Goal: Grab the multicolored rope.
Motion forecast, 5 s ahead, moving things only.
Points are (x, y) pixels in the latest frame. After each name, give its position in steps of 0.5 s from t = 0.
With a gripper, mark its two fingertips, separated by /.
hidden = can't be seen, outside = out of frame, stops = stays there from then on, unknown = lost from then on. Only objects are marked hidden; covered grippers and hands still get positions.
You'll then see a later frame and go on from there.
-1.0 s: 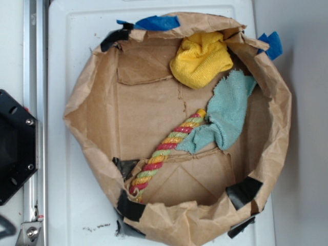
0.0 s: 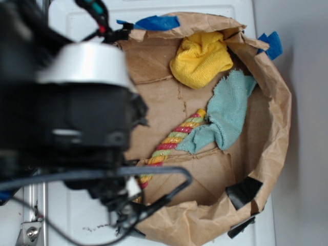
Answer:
robot's right gripper: (86, 124)/(115, 190) (118, 126)/(156, 178) (116, 125)/(152, 173) (113, 129)/(141, 168) (121, 136)/(151, 172) (112, 133)/(143, 172) (116, 130)/(150, 167) (134, 136)/(167, 170) (158, 135)/(189, 168) (158, 135)/(190, 168) (155, 148)/(175, 171)

